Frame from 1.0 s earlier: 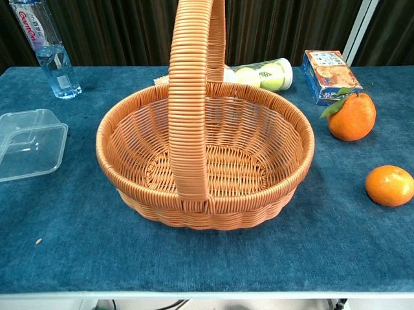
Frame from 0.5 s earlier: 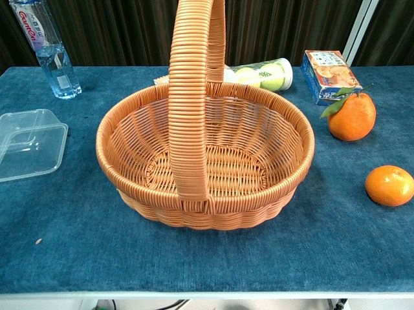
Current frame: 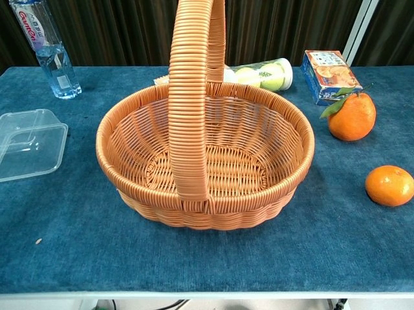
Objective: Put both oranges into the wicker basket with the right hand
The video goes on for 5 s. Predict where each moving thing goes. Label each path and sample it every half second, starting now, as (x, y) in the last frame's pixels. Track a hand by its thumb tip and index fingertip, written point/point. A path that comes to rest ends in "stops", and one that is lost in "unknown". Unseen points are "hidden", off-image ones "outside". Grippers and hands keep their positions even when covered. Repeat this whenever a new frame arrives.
small orange: (389, 185) (389, 185) (390, 185) (389, 169) (361, 81) (236, 105) (185, 128) (173, 154) (169, 161) stops
right robot hand: outside outside (411, 207)/(373, 151) (400, 190)/(369, 151) (370, 109)/(337, 59) (252, 126)/(215, 86) (206, 142)/(163, 104) (205, 156)/(148, 104) (266, 131)/(209, 65) outside outside

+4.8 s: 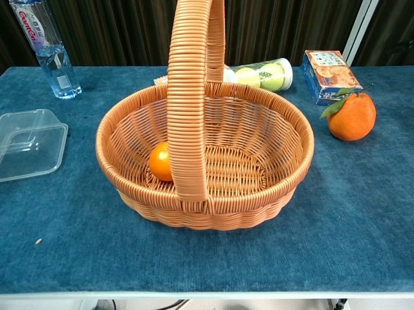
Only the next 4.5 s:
large orange with leaves: (351, 117) (349, 116) (346, 116) (346, 112) (343, 85) (324, 54) (243, 125) (220, 149) (215, 154) (215, 154)
right robot hand: outside (362, 137)/(332, 87) (356, 137)/(327, 88) (350, 131)/(329, 88) (347, 106)/(331, 57) (333, 83)/(316, 11) (257, 148)/(219, 96) (253, 148)/(207, 95) (359, 99)/(313, 26) outside

